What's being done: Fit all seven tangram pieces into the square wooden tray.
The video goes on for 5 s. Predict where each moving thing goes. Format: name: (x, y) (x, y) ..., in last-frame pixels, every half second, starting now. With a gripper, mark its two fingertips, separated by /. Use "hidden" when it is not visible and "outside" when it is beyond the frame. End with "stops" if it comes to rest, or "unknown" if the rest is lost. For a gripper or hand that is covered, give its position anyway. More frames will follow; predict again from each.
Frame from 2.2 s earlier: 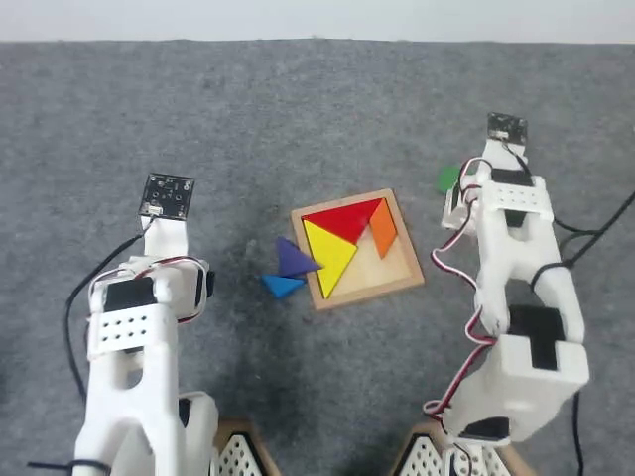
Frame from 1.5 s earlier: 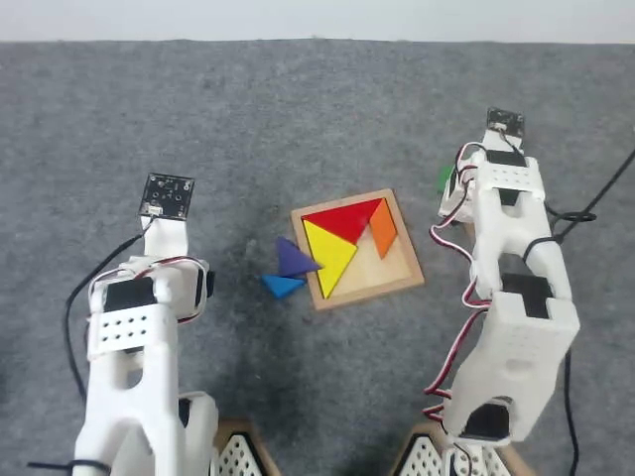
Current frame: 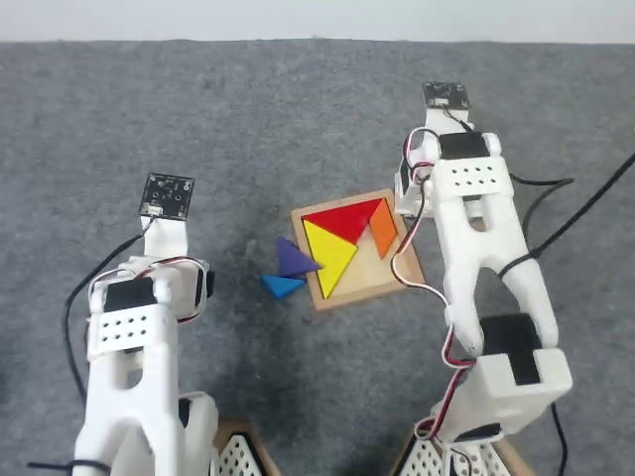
small tan triangle: (476, 229) (477, 232) (478, 235) (479, 236) (481, 237) hidden (473, 223) (467, 222) (438, 219) (379, 255) (368, 260)
right gripper: (421, 218)/(452, 216) (436, 224)/(469, 226) (452, 230)/(485, 235) (461, 232)/(493, 239) (463, 229)/(493, 237) (445, 218)/(474, 223) (465, 202)/(489, 221) (458, 210)/(479, 225) (429, 210)/(450, 218) (367, 248)/(390, 246) (357, 257)/(378, 249)

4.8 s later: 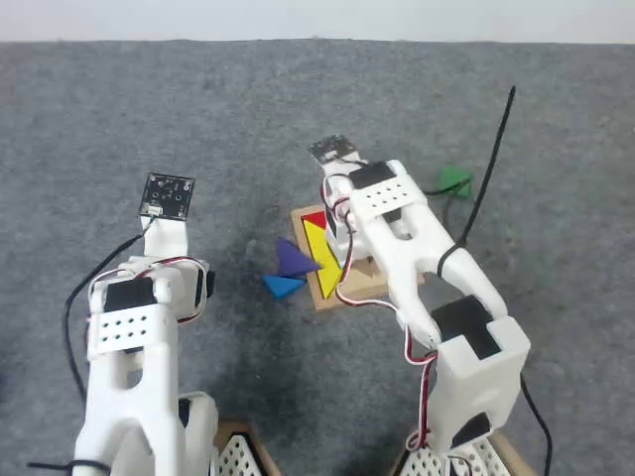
small tan triangle: (365, 266) (372, 252) (378, 255) (374, 248) (371, 241) (368, 235) (368, 235) (368, 235) (368, 235) (368, 235) hidden
green square: (455, 180) (455, 180) (455, 180) hidden hidden hidden hidden (455, 180) (455, 198) (406, 213) (373, 269)
right gripper: (354, 259)/(376, 252) (361, 255)/(382, 244) (367, 256)/(388, 245) (392, 245)/(415, 236) (416, 235)/(441, 227) (436, 222)/(464, 216) (440, 199)/(471, 198) (444, 177)/(478, 179) (442, 191)/(472, 194) (390, 210)/(421, 204) (357, 275)/(383, 257)

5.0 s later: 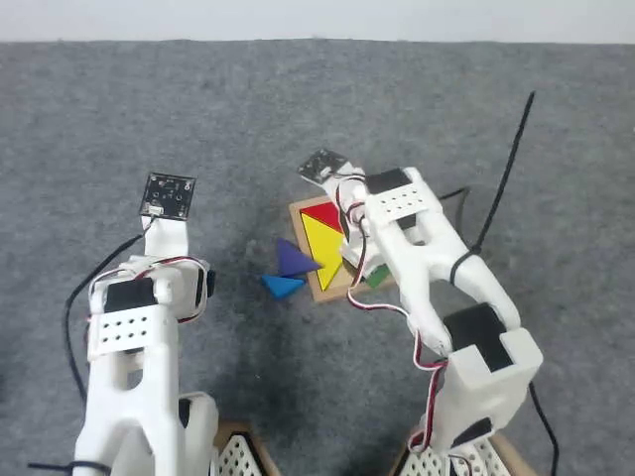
green square: (373, 269) (361, 266) hidden (357, 256) stops
small blue triangle: (282, 286) (282, 286) (282, 286) (282, 286) (282, 286) (282, 286) (282, 286) (282, 286) (284, 286) (289, 287) (295, 287)
left gripper: (159, 302)/(189, 305) (159, 302)/(189, 305) (159, 302)/(189, 305) (159, 302)/(189, 305) (159, 302)/(189, 305) (159, 302)/(189, 305) (159, 302)/(189, 305) (189, 292)/(218, 298) (237, 275)/(266, 288) (247, 274)/(273, 290) (257, 273)/(280, 291)
right gripper: (357, 275)/(383, 257) (346, 274)/(372, 253) (341, 254)/(367, 234) (343, 263)/(370, 243) (355, 267)/(382, 247) (368, 272)/(394, 252) (378, 264)/(405, 247) (401, 272)/(430, 260) (428, 293)/(458, 285) stops

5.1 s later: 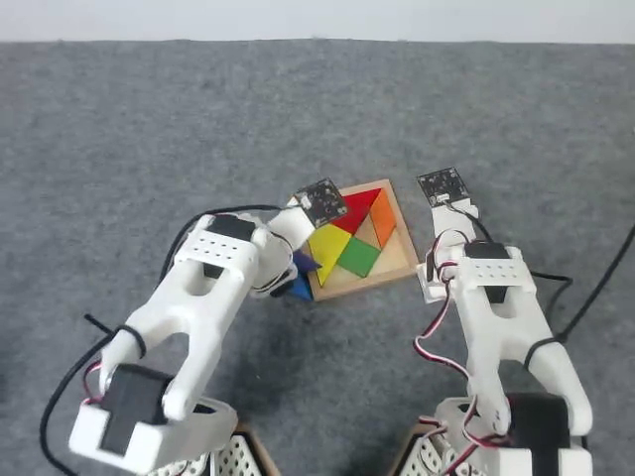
small blue triangle: (296, 288) (297, 288) hidden hidden (260, 269) (260, 269) (260, 269) (260, 269) (260, 271) (255, 280) (242, 293)
purple triangle: (294, 260) (294, 258) (293, 257) (293, 256) (293, 256) hidden (266, 221) stops
left gripper: (259, 273)/(282, 292) (267, 273)/(292, 288) (263, 270)/(289, 284) (259, 258)/(285, 273) (258, 243)/(286, 257) (279, 253)/(305, 269) (245, 219)/(270, 234) (236, 242)/(268, 248) (240, 263)/(273, 267) (240, 261)/(268, 269) (226, 252)/(255, 263)

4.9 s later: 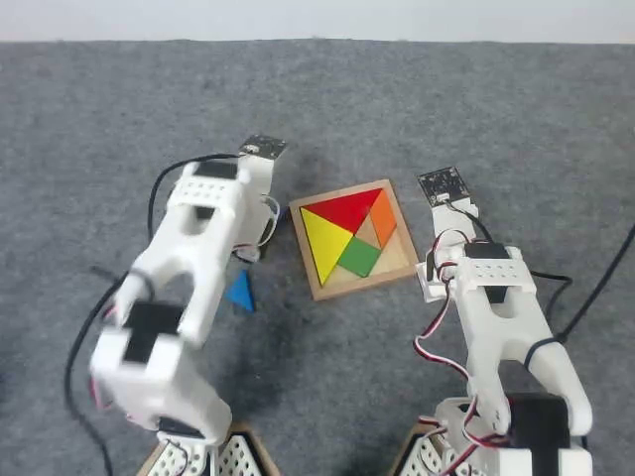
left gripper: (225, 247)/(254, 258) (229, 274)/(260, 285) (231, 298)/(265, 308) (230, 294)/(262, 305) (231, 298)/(263, 309) (232, 295)/(258, 306) (244, 280)/(270, 292) (236, 280)/(260, 293) (226, 281)/(250, 295) (227, 285)/(252, 299) (231, 295)/(256, 308)

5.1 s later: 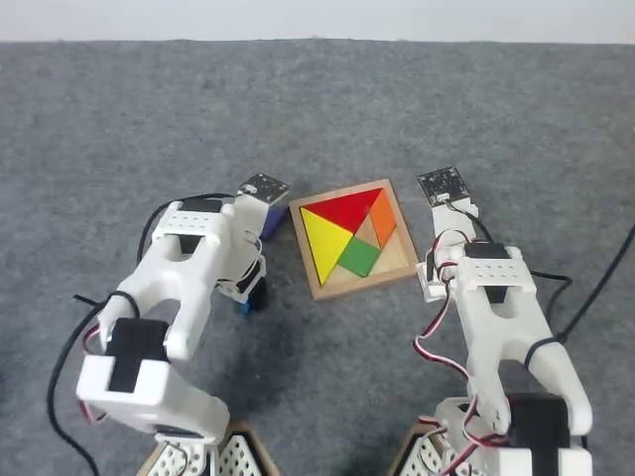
small blue triangle: (244, 298) (249, 298) (257, 294) (277, 288) (325, 279) (339, 279) stops
left gripper: (232, 295)/(256, 307) (240, 292)/(260, 304) (249, 287)/(269, 299) (270, 281)/(287, 294) (321, 270)/(334, 287) (336, 270)/(348, 286) (325, 256)/(338, 272) (303, 229)/(319, 245) (281, 204)/(300, 220) (260, 211)/(279, 229) (248, 215)/(268, 234)
right gripper: (433, 295)/(462, 289) (433, 295)/(462, 289) (433, 295)/(462, 289) (435, 294)/(465, 288) (445, 290)/(475, 286) (459, 289)/(489, 288) (466, 289)/(496, 289) stops

